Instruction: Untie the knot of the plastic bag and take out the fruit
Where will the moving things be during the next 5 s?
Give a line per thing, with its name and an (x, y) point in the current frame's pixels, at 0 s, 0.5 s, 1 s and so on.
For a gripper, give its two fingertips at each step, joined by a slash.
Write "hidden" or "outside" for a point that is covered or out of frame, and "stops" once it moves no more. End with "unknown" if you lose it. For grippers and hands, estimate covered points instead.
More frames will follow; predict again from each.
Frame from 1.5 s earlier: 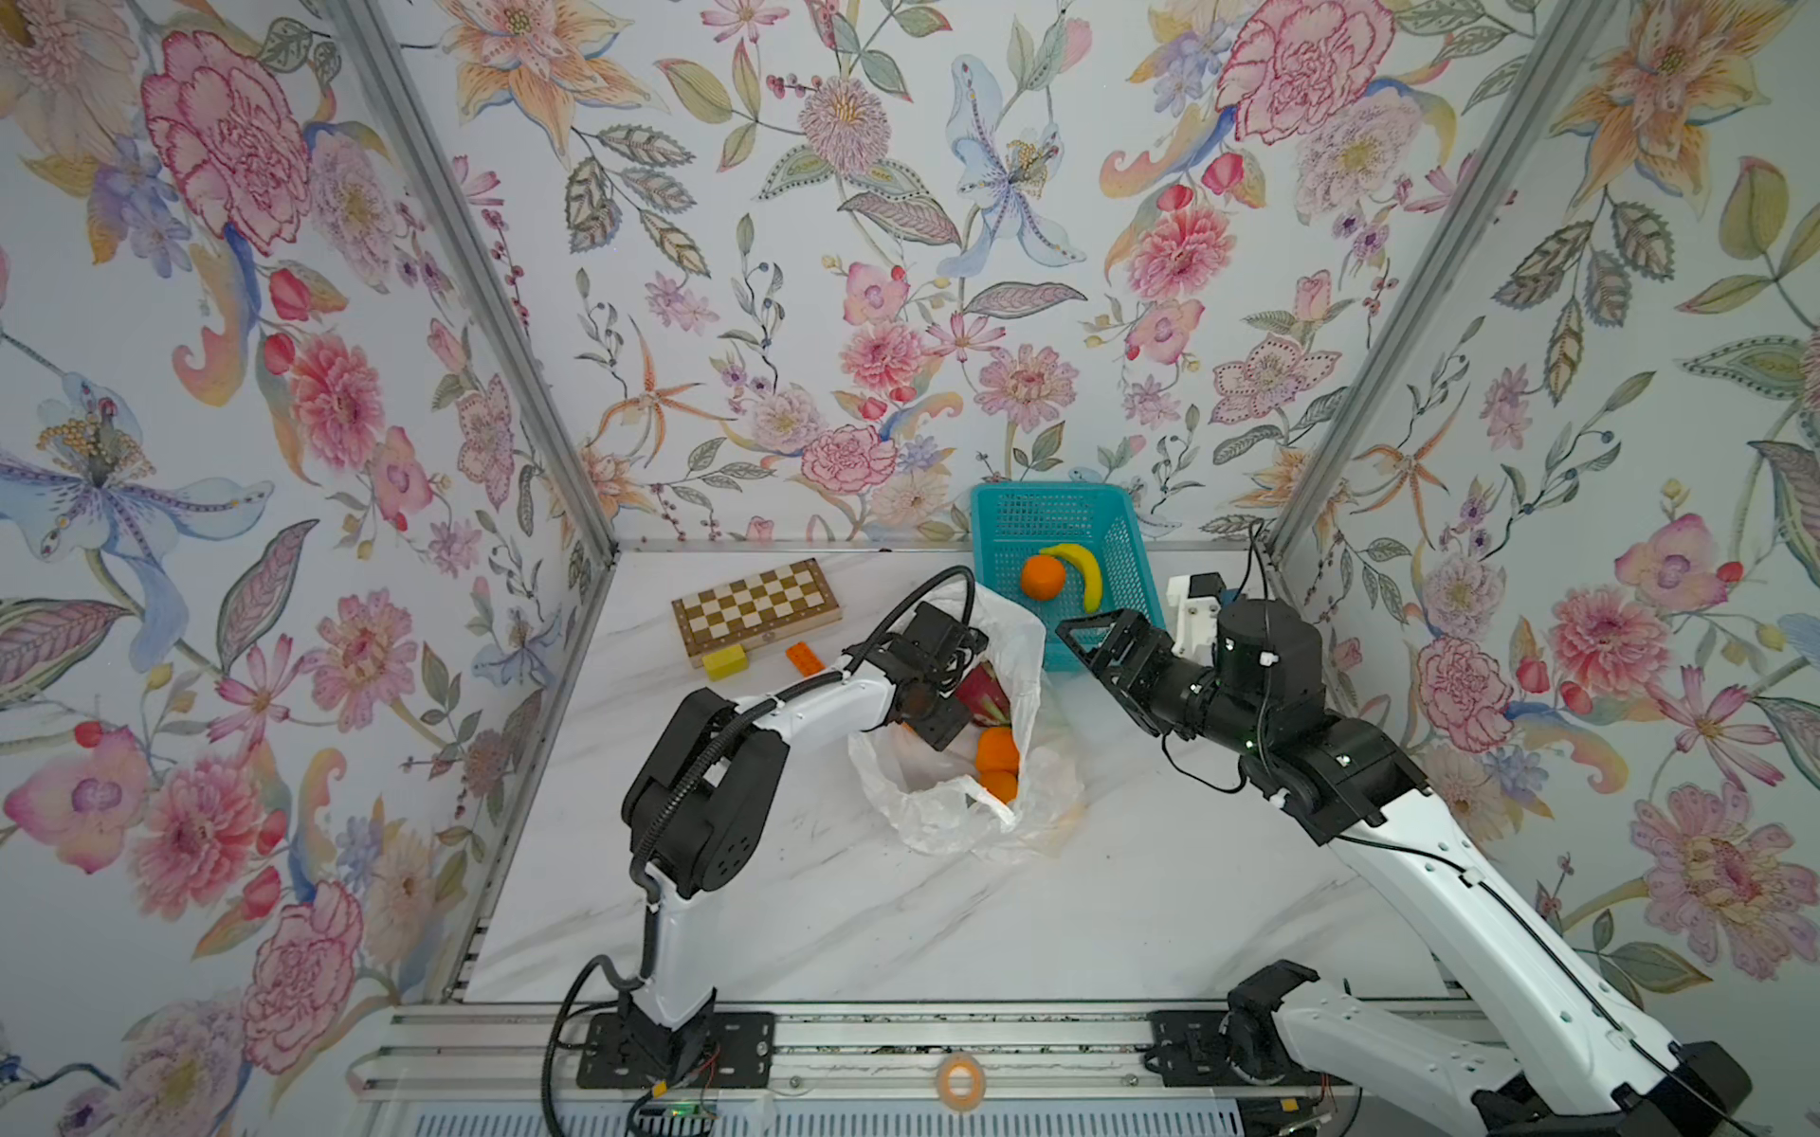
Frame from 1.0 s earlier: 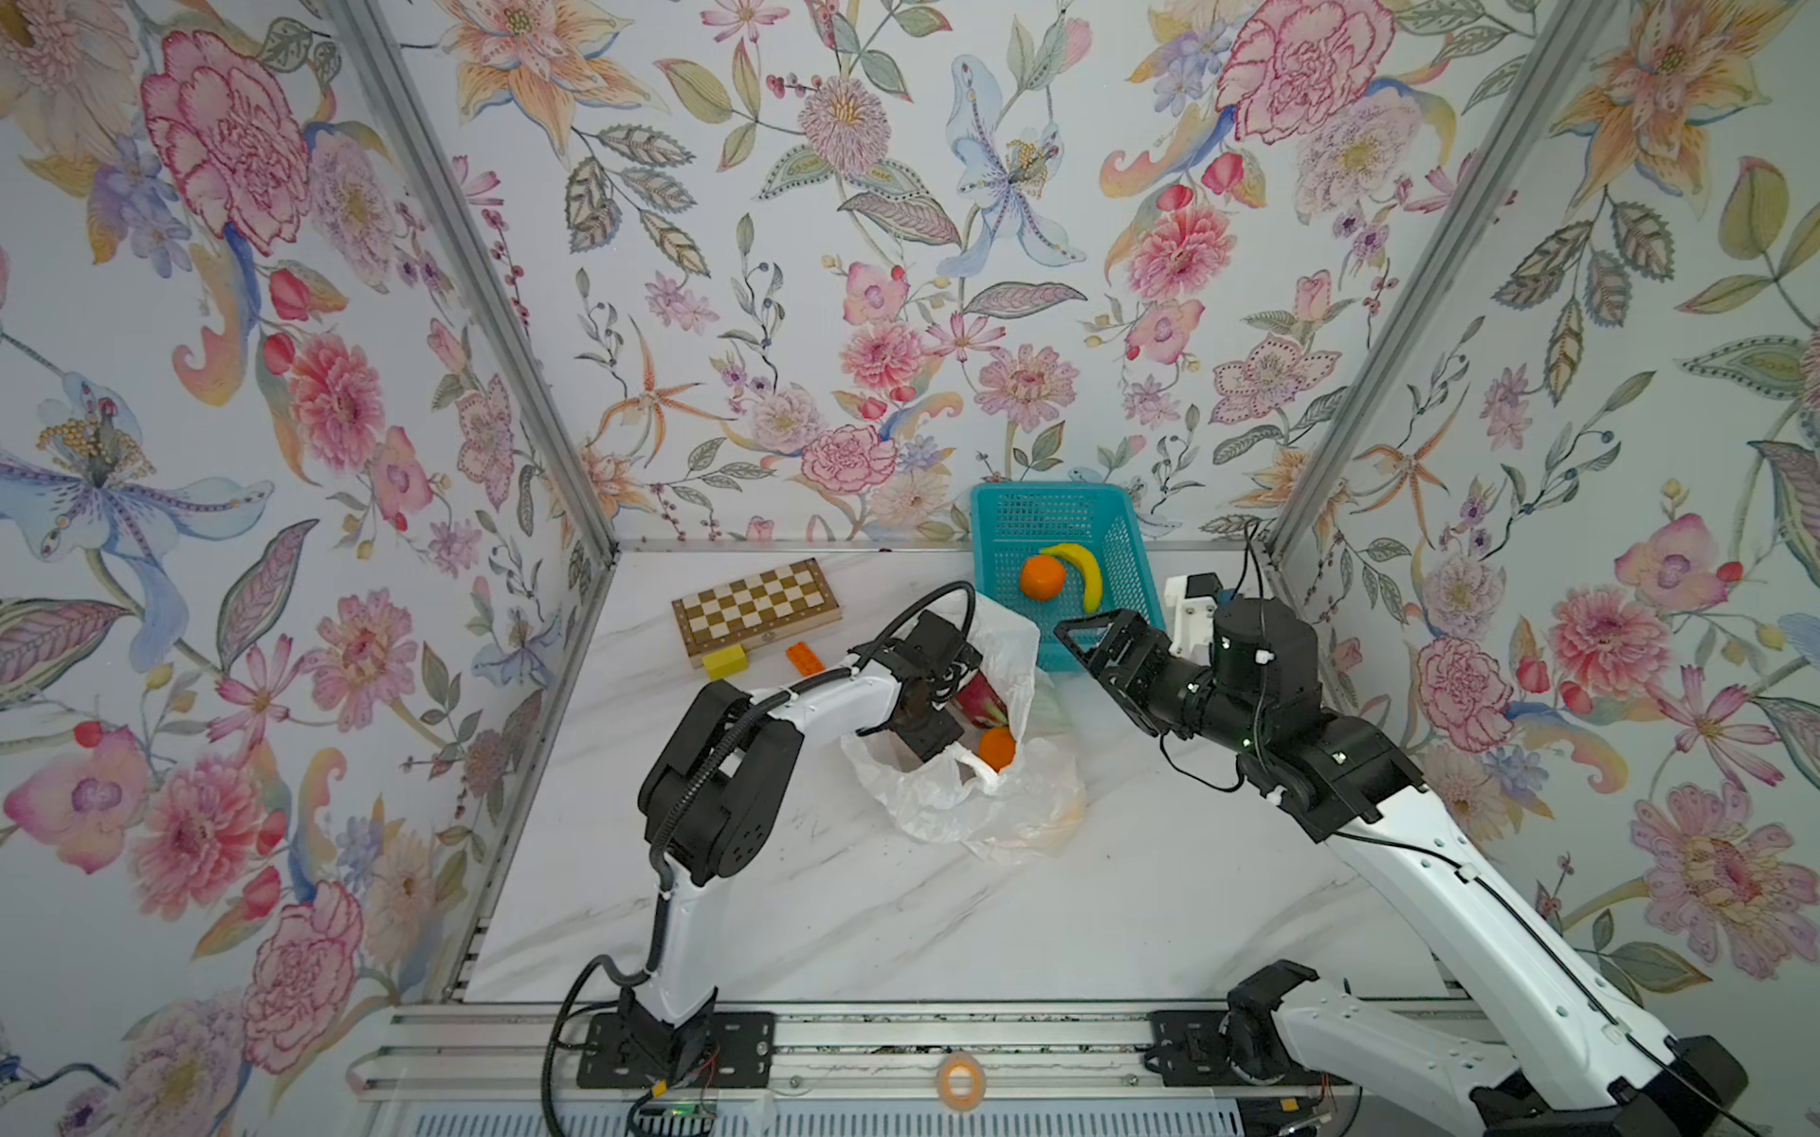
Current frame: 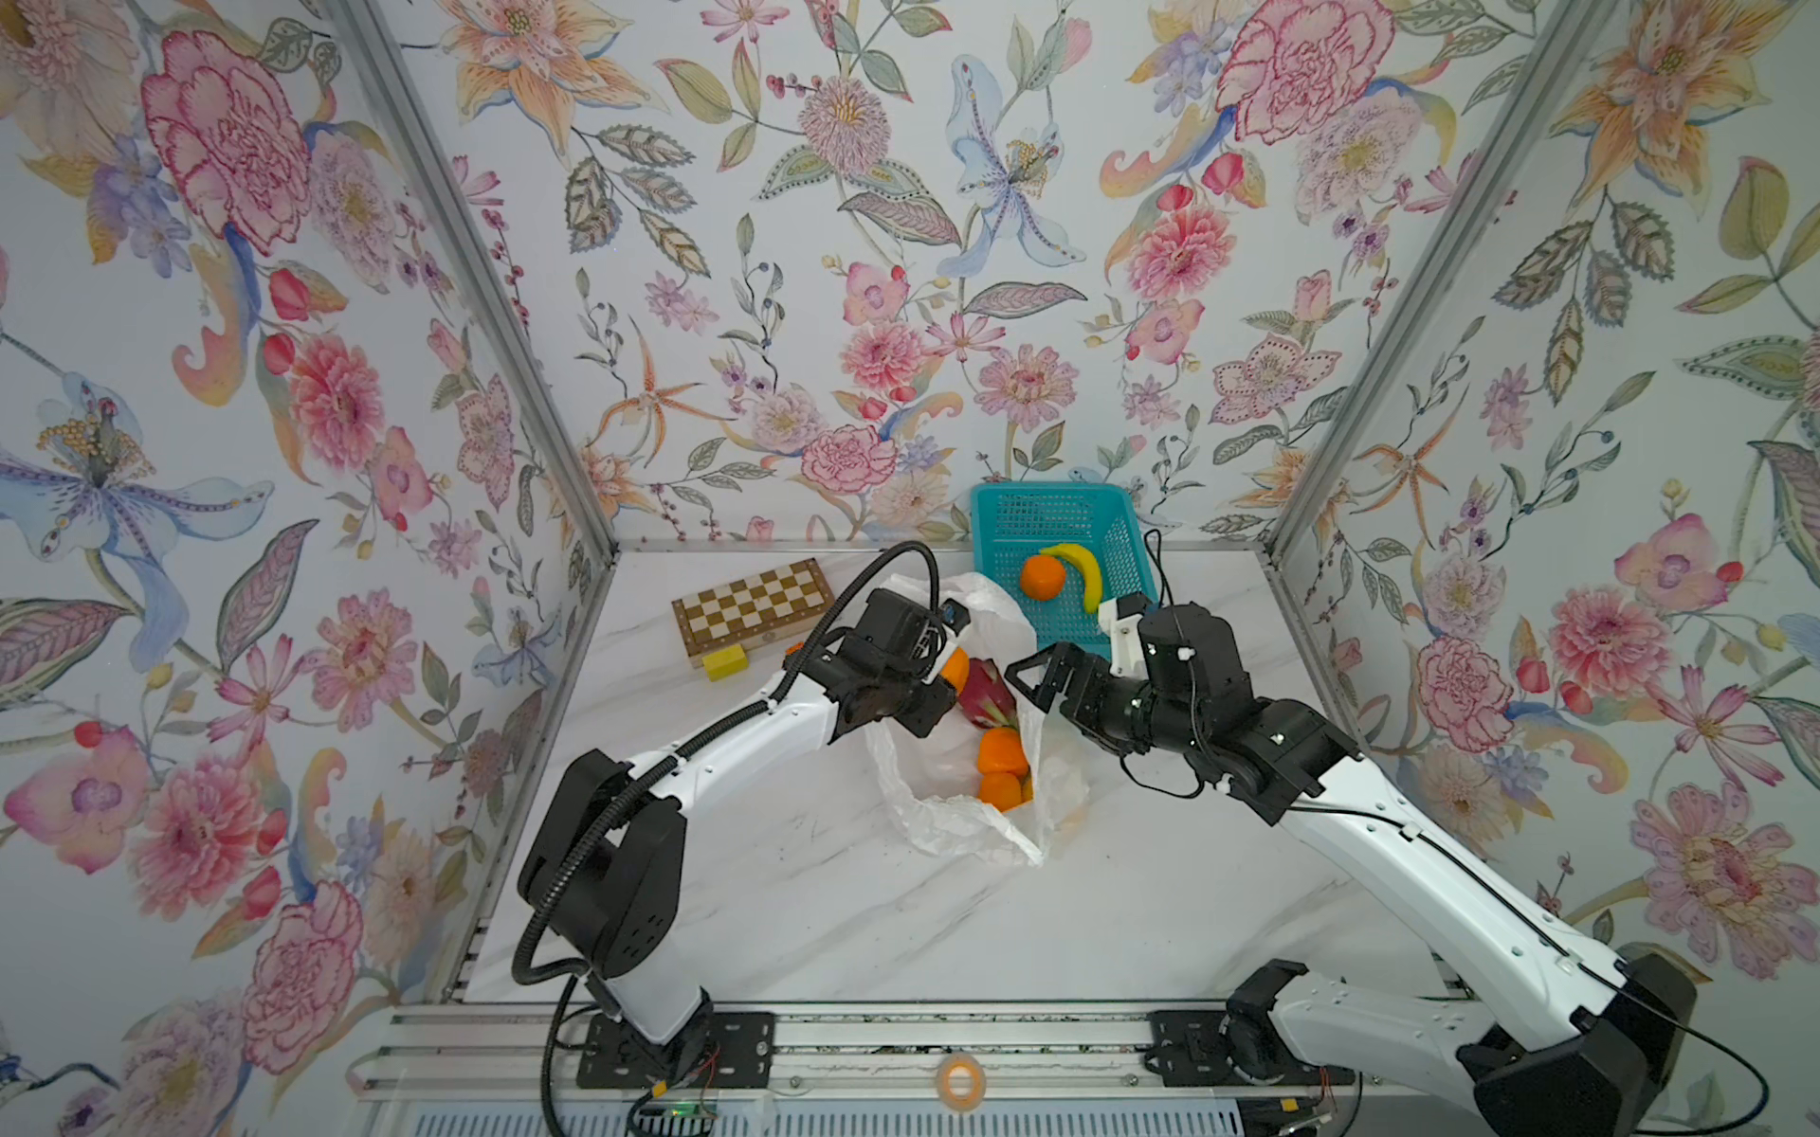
orange: (947, 671) (970, 647) (993, 623) (1009, 610) (1021, 604) (1072, 555) (1069, 574) (1055, 611) stops
robot's left gripper: (929, 684)/(953, 702) (973, 653)/(993, 675) (1001, 634)/(1018, 660) (1022, 625)/(1038, 655) (1005, 607)/(1041, 666) (969, 596)/(1021, 661) (950, 597)/(1009, 653) (924, 617)/(988, 670) (930, 664)/(993, 715) (931, 695)/(992, 729) (911, 714)/(975, 739)
robot's right gripper: (1008, 671)/(1057, 703) (1011, 652)/(1056, 683) (1010, 619)/(1047, 647) (988, 599)/(1014, 620) (992, 586)/(1012, 604) (1061, 523)/(1081, 547) (1051, 550)/(1074, 573) (1036, 594)/(1060, 615) (1031, 587)/(1069, 618) (1072, 531)/(1120, 562) (1039, 643)/(1097, 658)

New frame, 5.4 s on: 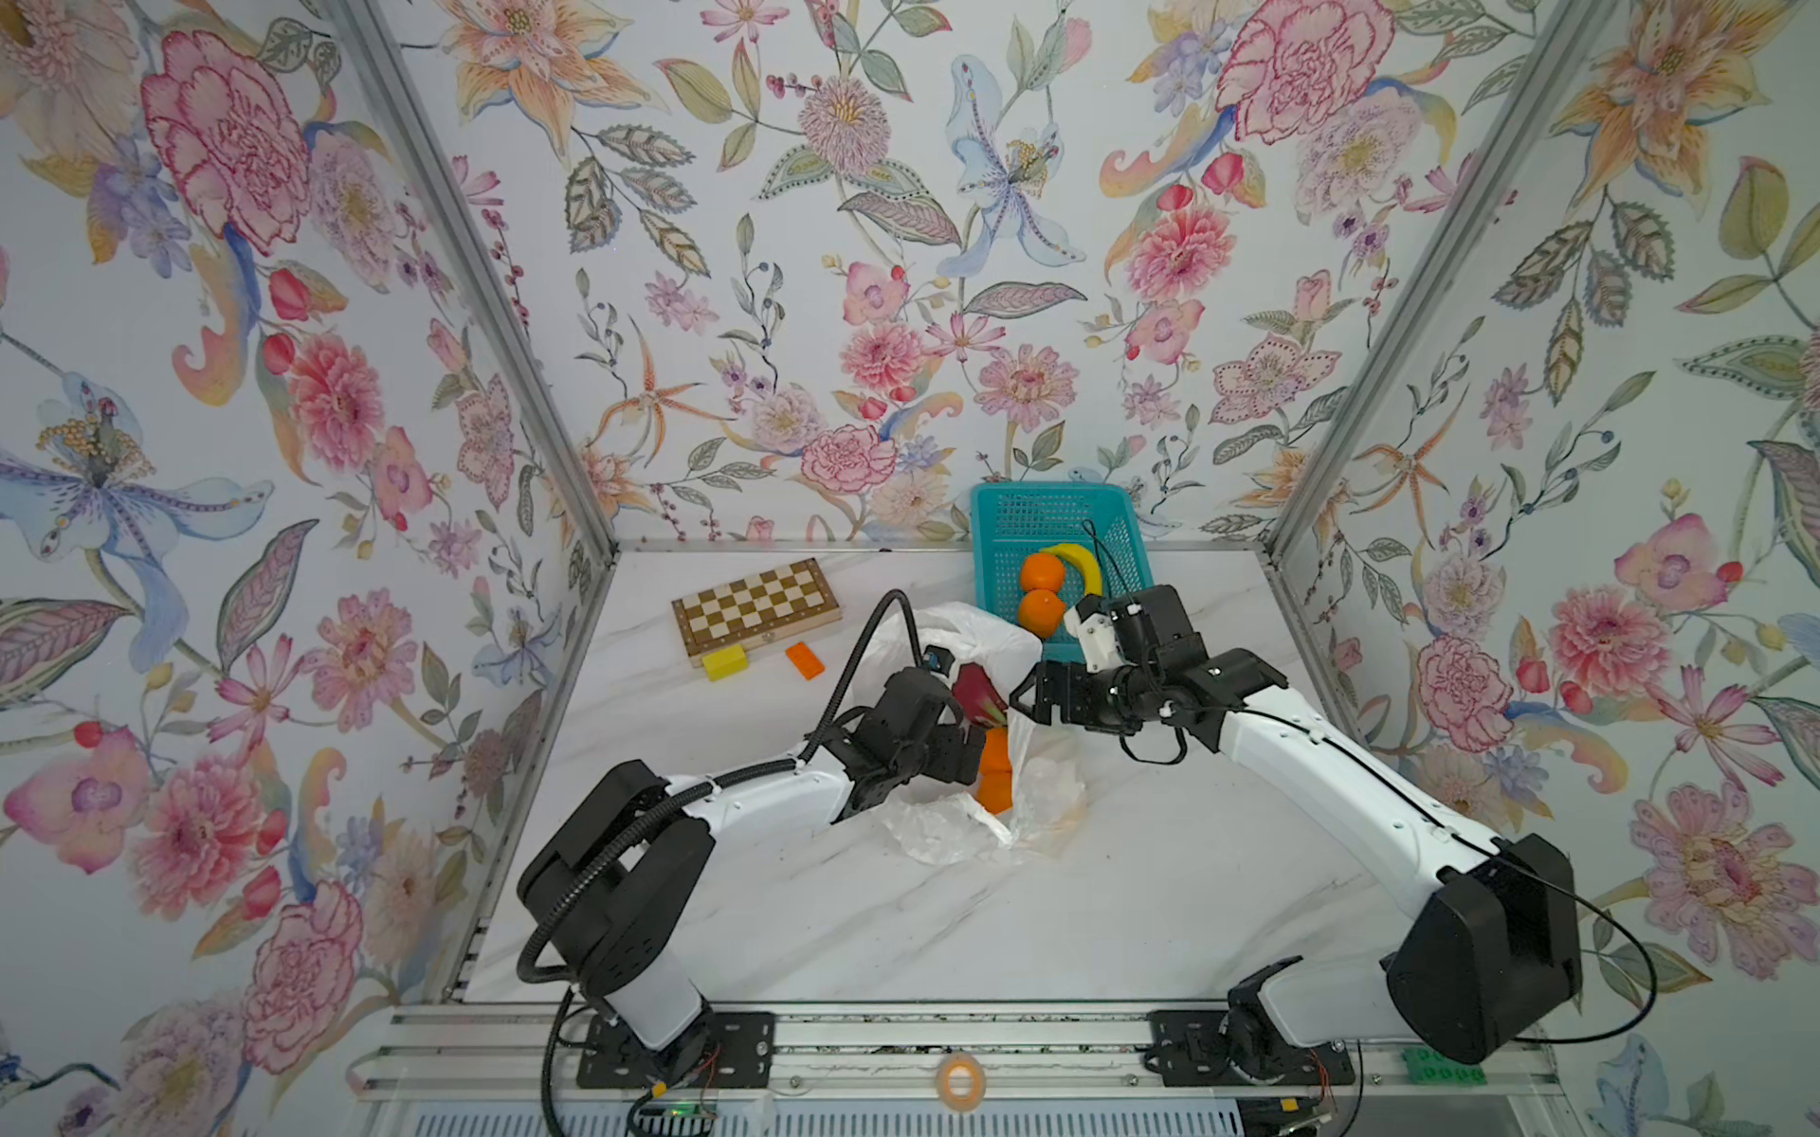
pink dragon fruit: (978, 696) (985, 695) (990, 701) (992, 704) (992, 703) (992, 702) (992, 692) (990, 685) (988, 676) (987, 664) (995, 633)
orange: (992, 787) (1001, 777) (1022, 780) (1035, 782) (1033, 782) (1032, 782) hidden hidden hidden hidden (1005, 776)
robot's left gripper: (922, 722)/(984, 741) (929, 688)/(991, 700) (946, 666)/(1008, 670) (954, 676)/(1015, 674) (962, 678)/(1010, 674) (967, 675)/(1014, 674) (972, 672)/(1018, 677) (974, 668)/(1018, 685) (974, 655)/(1017, 681) (971, 630)/(1016, 660) (983, 592)/(1027, 627)
robot's right gripper: (1010, 697)/(1064, 706) (1039, 703)/(1045, 703) (1043, 679)/(1043, 679) (1038, 686)/(1039, 686) (1023, 683)/(1067, 689) (1011, 643)/(1067, 655) (1023, 633)/(1054, 638) (1016, 639)/(1049, 647) (1012, 615)/(1069, 629) (1006, 575)/(1058, 595) (1039, 563)/(1090, 589)

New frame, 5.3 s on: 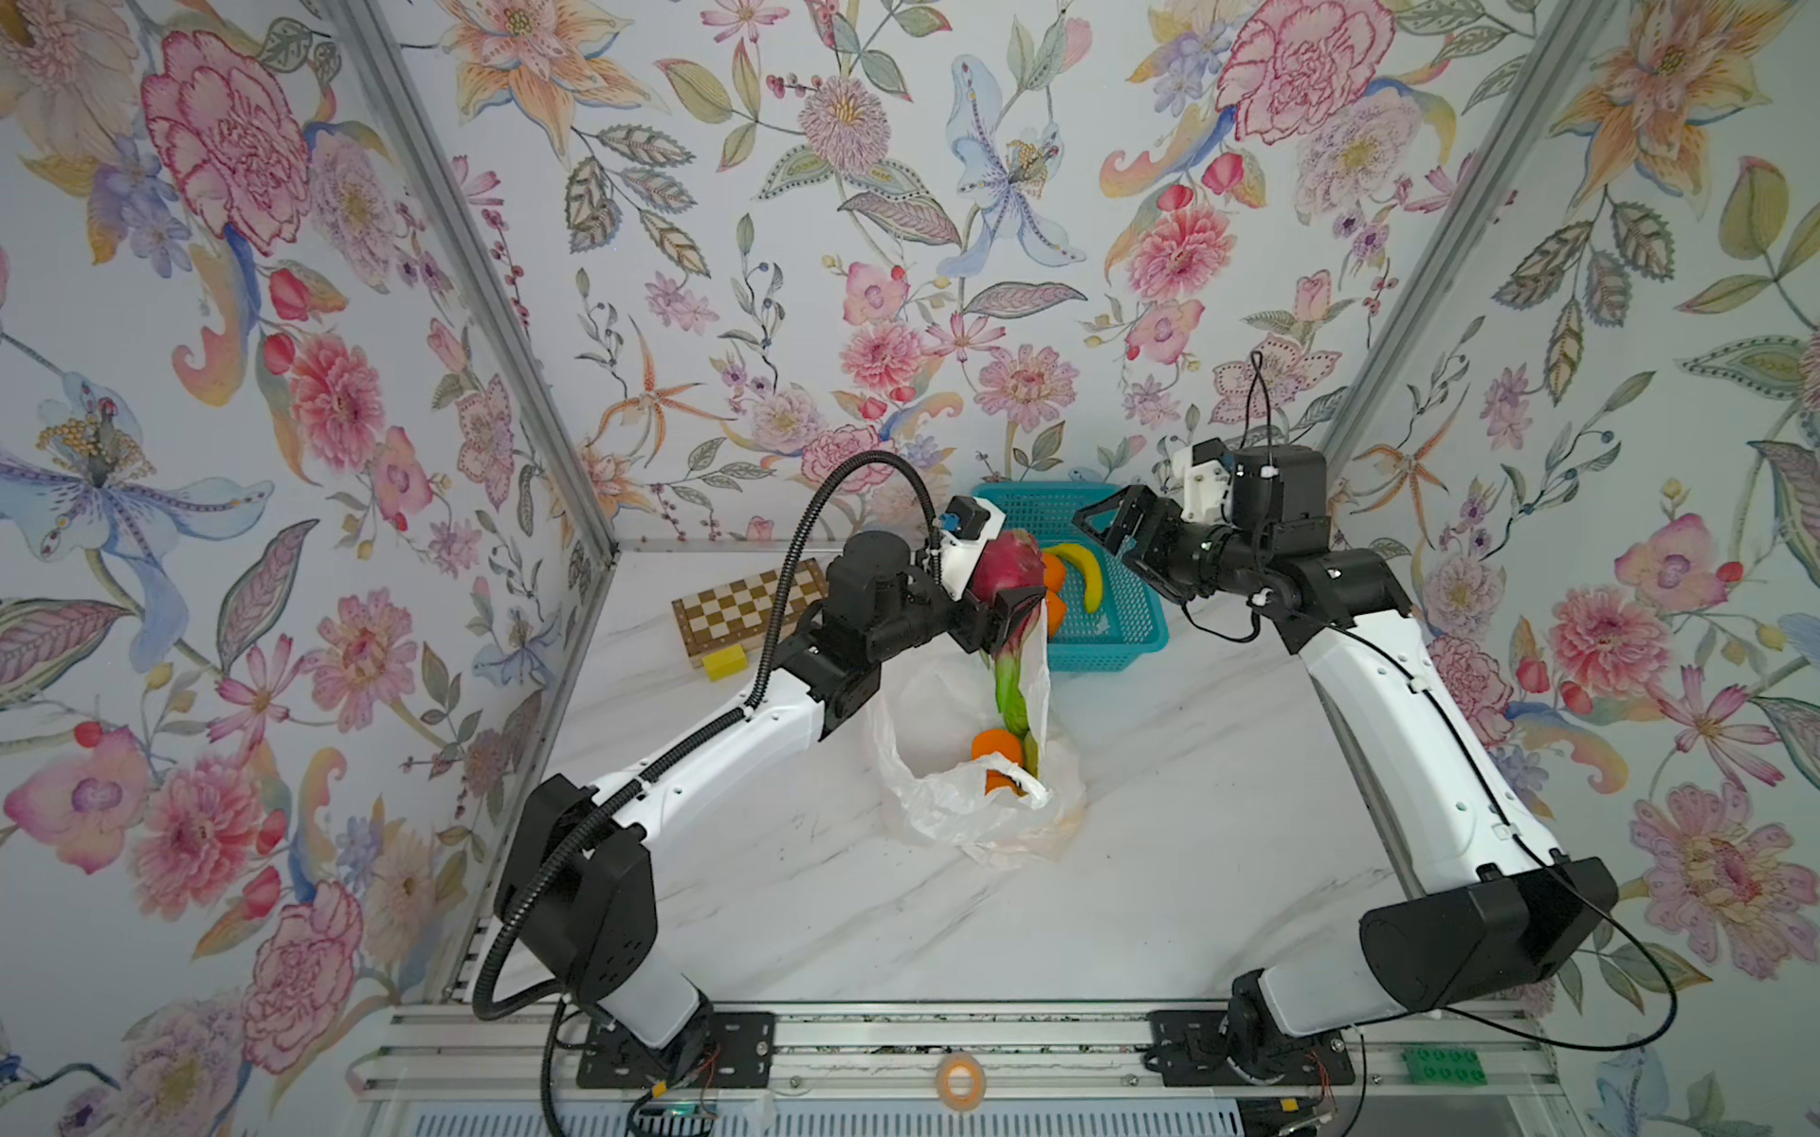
pink dragon fruit: (1007, 603) (1027, 563) (1033, 562) (1044, 568) (1048, 562) (1061, 535) (1075, 514) (1066, 557) (1077, 582) (1085, 595) (1089, 591)
robot's left gripper: (999, 549)/(1044, 590) (1023, 509)/(1066, 557) (1031, 506)/(1071, 560) (1052, 507)/(1087, 569) (1063, 497)/(1096, 561) (1013, 503)/(1066, 576) (965, 508)/(1028, 574) (954, 535)/(1020, 592) (945, 562)/(1010, 614) (936, 558)/(1004, 608) (928, 580)/(991, 620)
robot's right gripper: (1078, 519)/(1122, 555) (1056, 502)/(1079, 528) (1039, 519)/(1063, 540) (1024, 540)/(1052, 561) (1024, 529)/(1036, 546) (1052, 499)/(1072, 518) (1043, 467)/(1074, 484) (1046, 517)/(1078, 536) (1065, 571)/(1098, 591) (1063, 570)/(1107, 597) (1107, 505)/(1158, 534)

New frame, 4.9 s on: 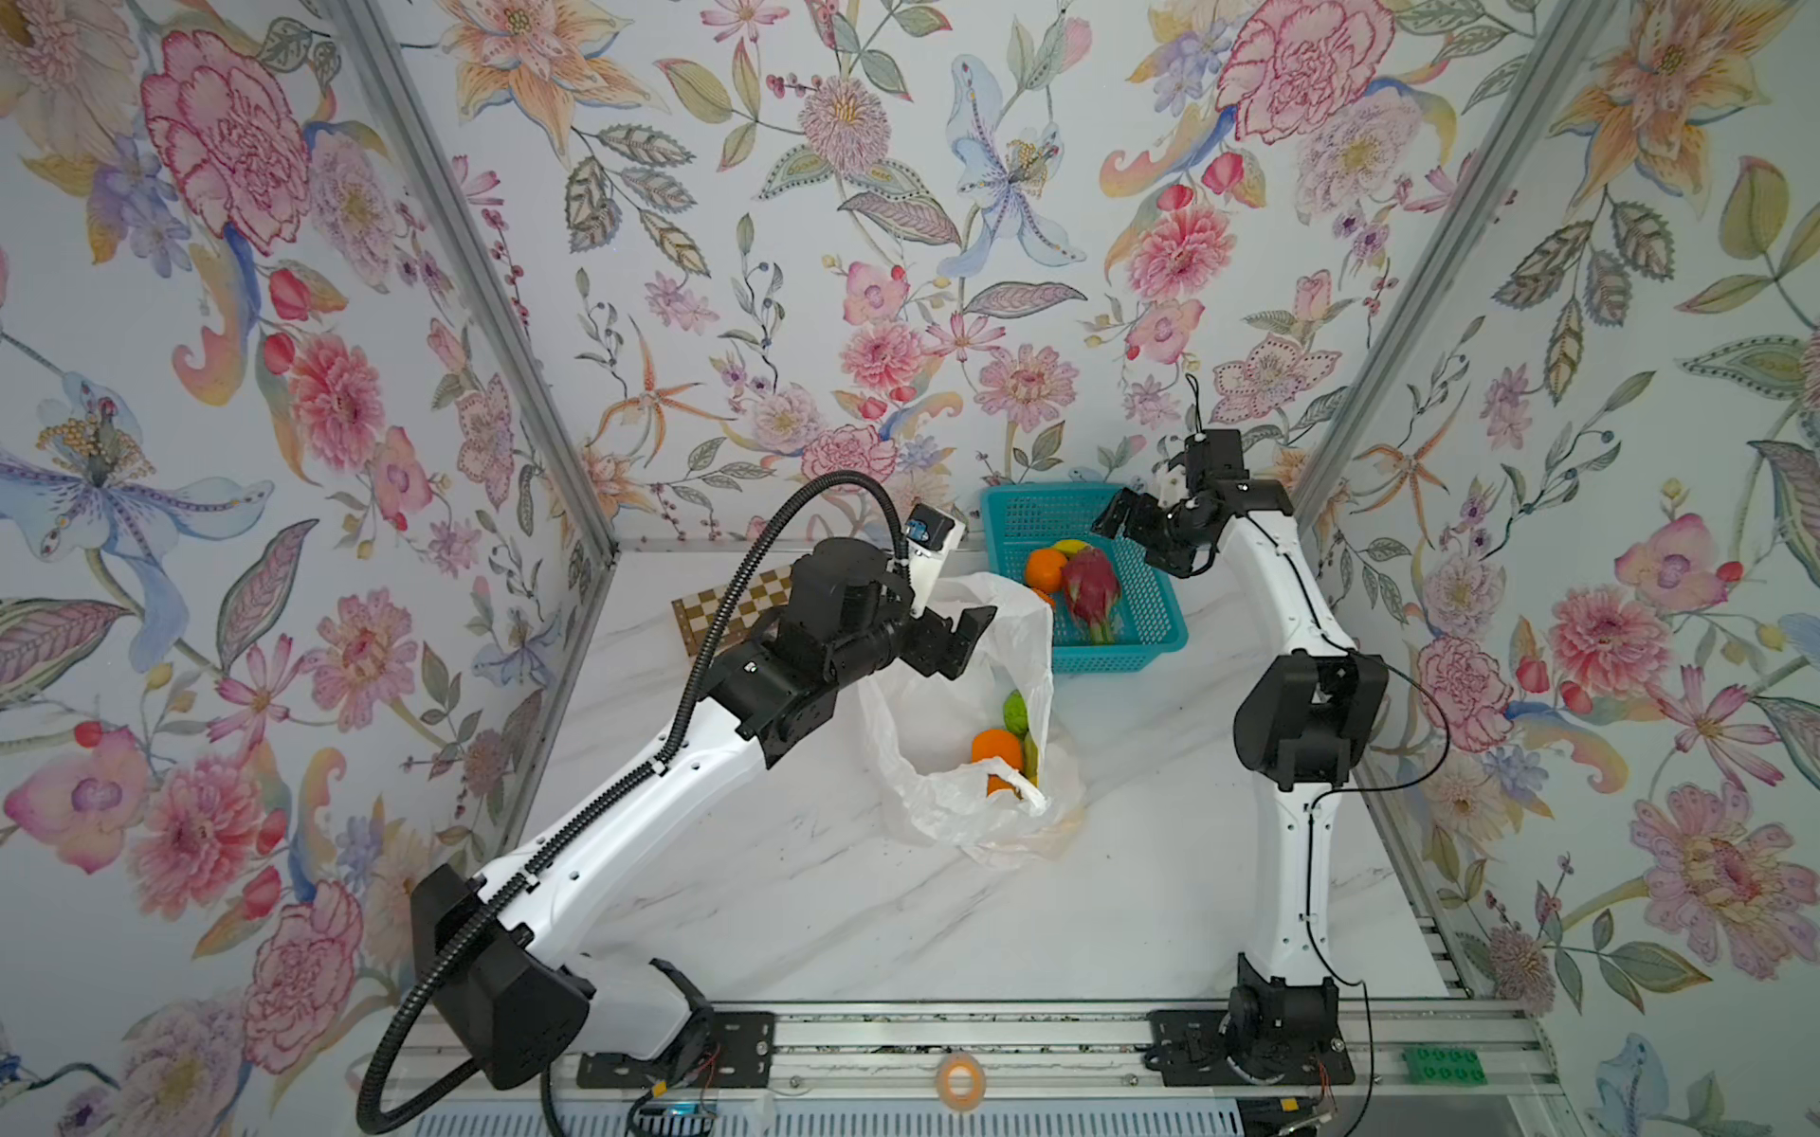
white plastic bag: (973, 731) (973, 731) (975, 725) (989, 789) (983, 797) (974, 788) (973, 779) (965, 768) stops
robot's left gripper: (928, 570)/(993, 612) (927, 618)/(984, 655) (950, 708)/(985, 736) (943, 835)/(969, 869) (950, 795)/(984, 833) (977, 763)/(1014, 790) (975, 776)/(1023, 804) (975, 783)/(1015, 802) (963, 786)/(1010, 810) (953, 786)/(994, 806) (943, 758)/(985, 780)
robot's right gripper: (1096, 526)/(1145, 554) (1080, 527)/(1138, 552) (1007, 680)/(1074, 696) (1051, 810)/(1080, 813) (1054, 831)/(1094, 834) (1035, 819)/(1094, 825) (1037, 809)/(1104, 817) (1037, 809)/(1105, 818) (1036, 806)/(1105, 814) (1023, 791)/(1093, 801) (1003, 759)/(1067, 771)

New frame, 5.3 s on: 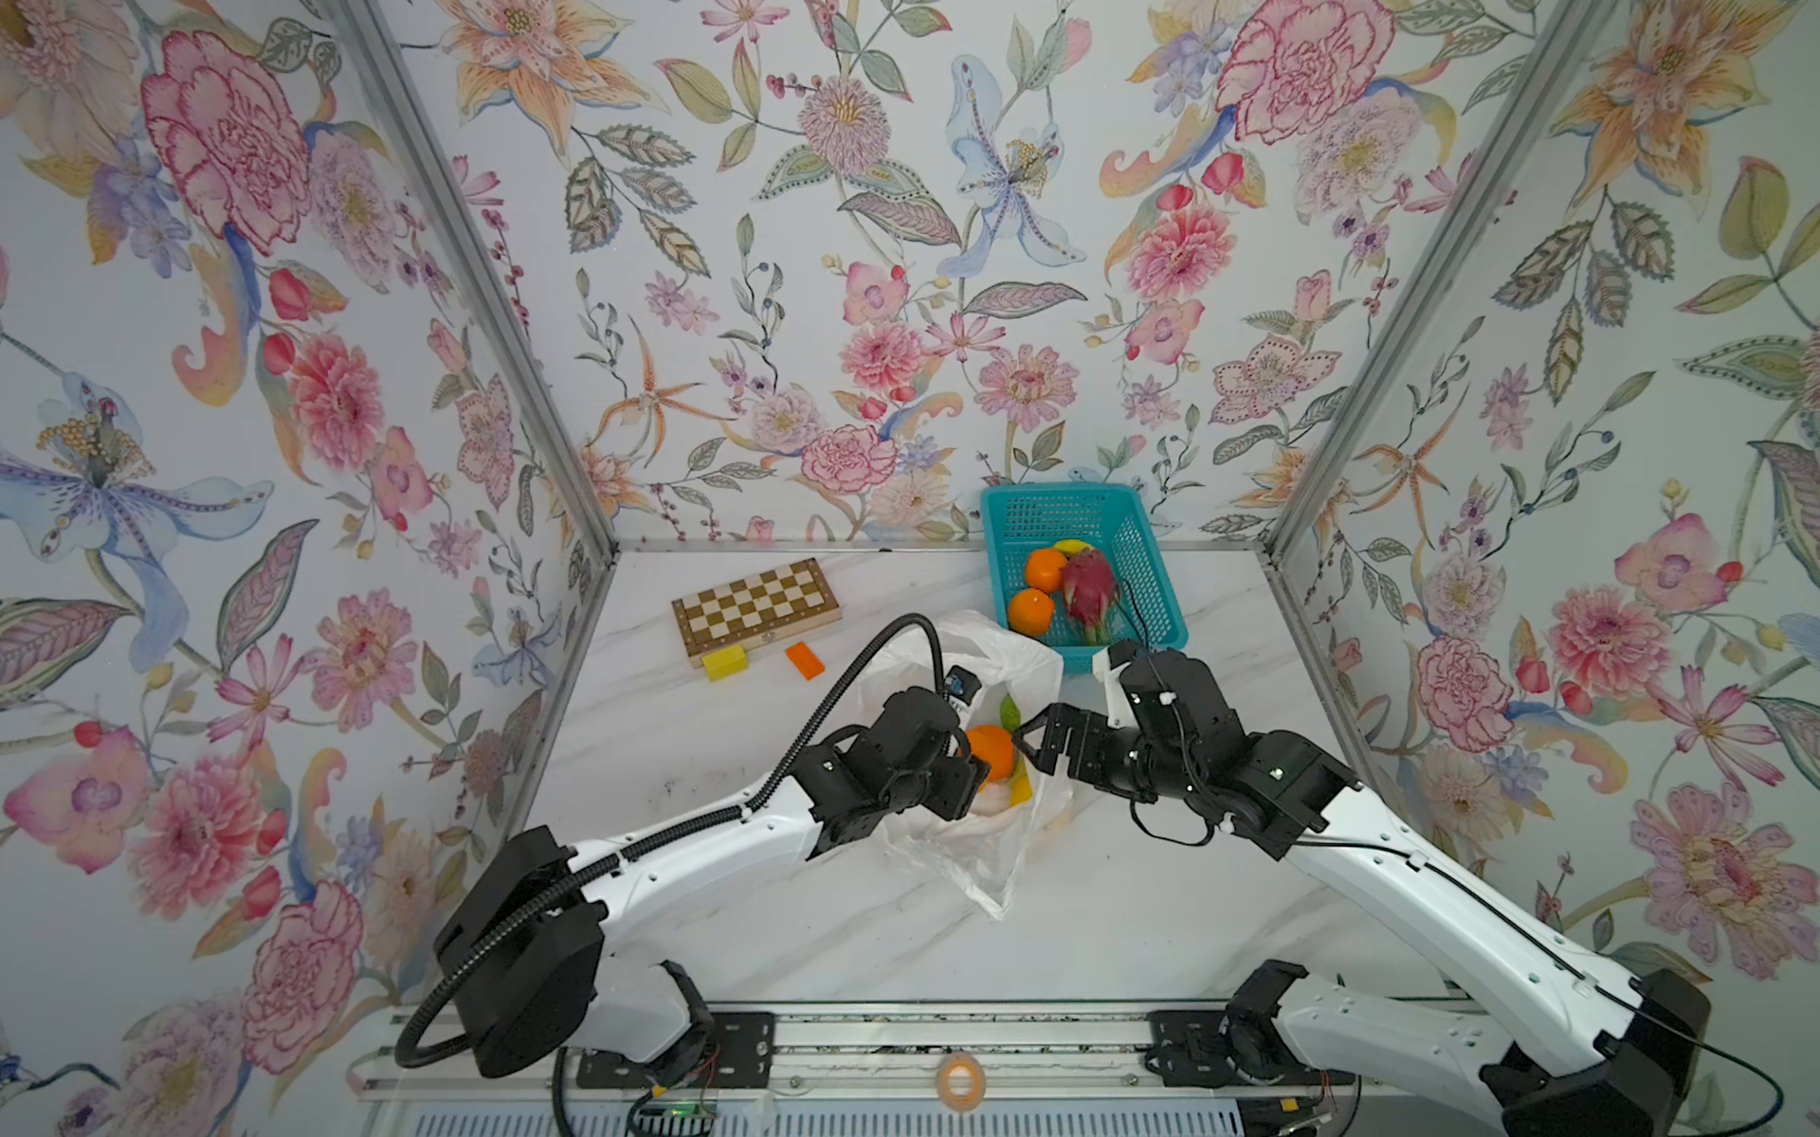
orange: (984, 753) (987, 719) (1004, 713) (1001, 713) (1013, 704) (1095, 611) (1106, 545) (1091, 563) (1076, 599) (1064, 628) (1061, 634)
robot's left gripper: (944, 744)/(986, 770) (967, 699)/(1006, 734) (994, 677)/(1028, 725) (1003, 671)/(1030, 725) (1011, 672)/(1037, 728) (993, 645)/(1045, 723) (1000, 600)/(1063, 671) (988, 613)/(1052, 680) (984, 623)/(1049, 685) (968, 649)/(1034, 708) (934, 678)/(1001, 730)
robot's right gripper: (1014, 733)/(1073, 754) (1034, 680)/(1076, 710) (1008, 670)/(1039, 697) (987, 689)/(1009, 706) (998, 690)/(1016, 703) (1087, 600)/(1102, 618) (1100, 525)/(1114, 545) (1064, 549)/(1084, 567) (1055, 598)/(1076, 614) (1048, 612)/(1076, 633) (1067, 550)/(1108, 580)

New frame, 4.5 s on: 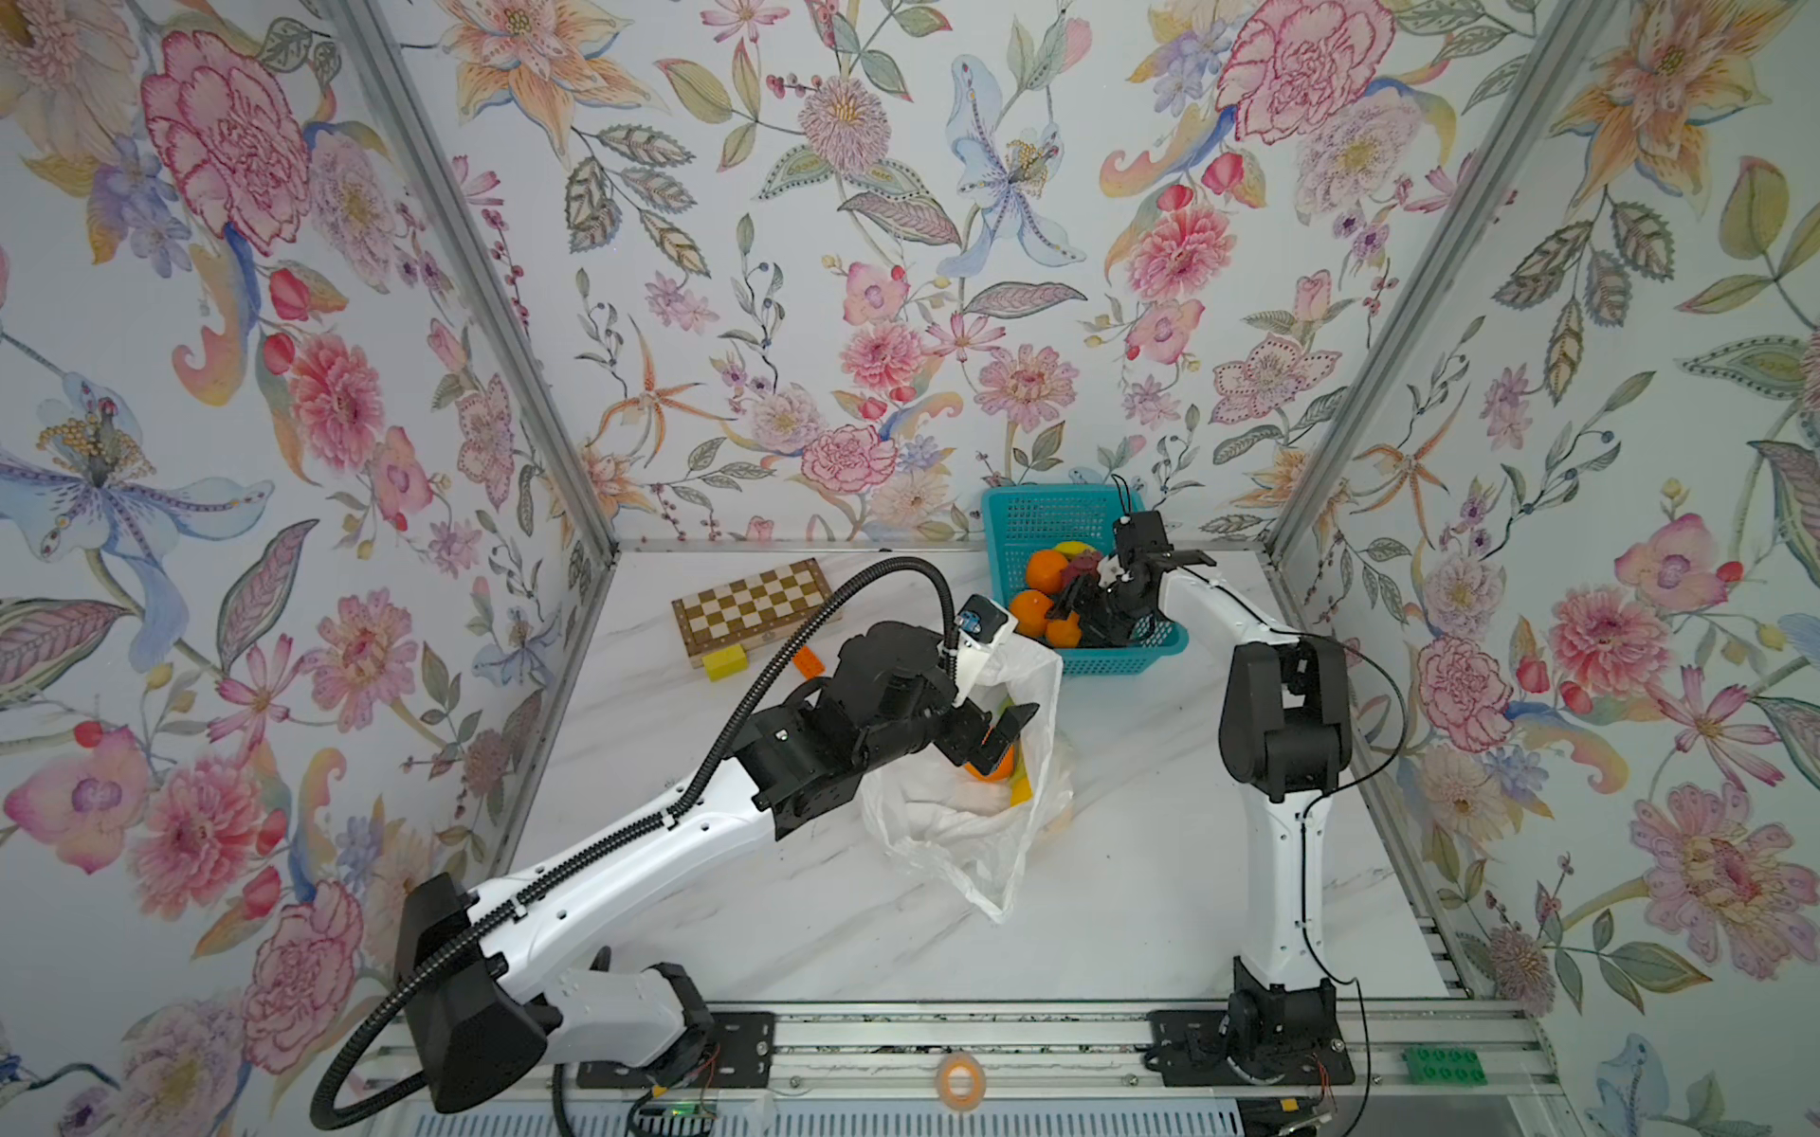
orange: (990, 756) (990, 756) (990, 756) (990, 754) (990, 744) (990, 737) (987, 734) (982, 731) (974, 724) (975, 705) (992, 679)
robot's left gripper: (968, 649)/(1034, 708) (934, 678)/(1001, 730) (928, 722)/(981, 758) (942, 746)/(991, 777) (961, 730)/(1011, 758) (962, 736)/(1012, 764) (964, 736)/(1004, 758) (961, 725)/(1001, 747) (950, 720)/(990, 745) (950, 690)/(989, 723) (984, 640)/(1021, 684)
robot's right gripper: (1048, 612)/(1076, 633) (1067, 550)/(1108, 580) (1068, 587)/(1117, 618) (1051, 678)/(1101, 713) (1049, 675)/(1100, 711) (1052, 673)/(1102, 710) (1028, 691)/(1078, 721) (1023, 694)/(1074, 724) (1023, 686)/(1074, 717) (1036, 661)/(1082, 695) (1006, 644)/(1044, 675)

